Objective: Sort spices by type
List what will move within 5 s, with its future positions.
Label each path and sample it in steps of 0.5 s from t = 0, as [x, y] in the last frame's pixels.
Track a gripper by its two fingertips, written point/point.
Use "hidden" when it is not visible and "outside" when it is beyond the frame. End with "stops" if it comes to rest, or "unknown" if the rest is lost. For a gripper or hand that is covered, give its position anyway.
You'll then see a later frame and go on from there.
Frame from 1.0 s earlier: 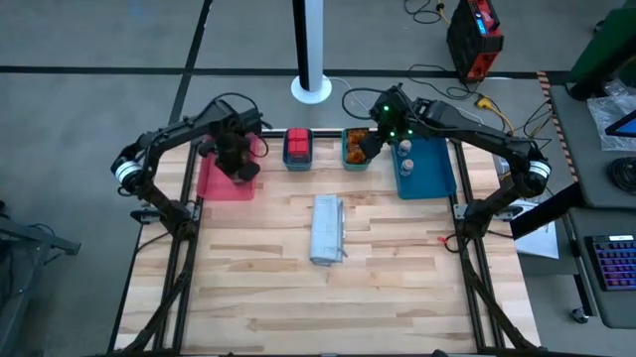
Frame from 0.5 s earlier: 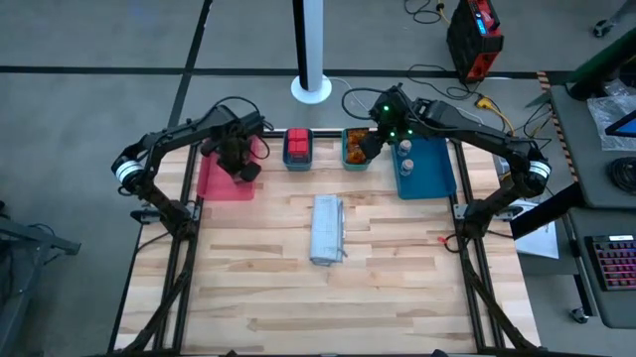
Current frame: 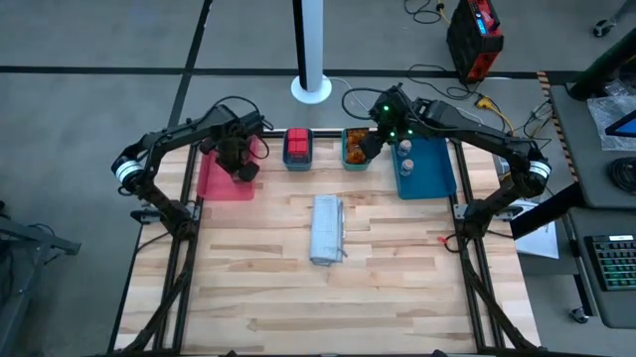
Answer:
robot's left gripper: [231, 172]/[231, 172] [228, 170]/[228, 170] [234, 156]/[234, 156] [275, 132]/[275, 132] [263, 156]/[263, 156] [240, 184]/[240, 184] [208, 197]/[208, 197] [224, 191]/[224, 191] [225, 189]/[225, 189] [231, 199]/[231, 199] [252, 202]/[252, 202]
robot's right gripper: [362, 143]/[372, 135] [362, 143]/[372, 135] [362, 143]/[373, 135] [360, 146]/[364, 136] [390, 160]/[391, 148] [414, 197]/[412, 183] [415, 208]/[411, 194] [407, 215]/[404, 202] stops

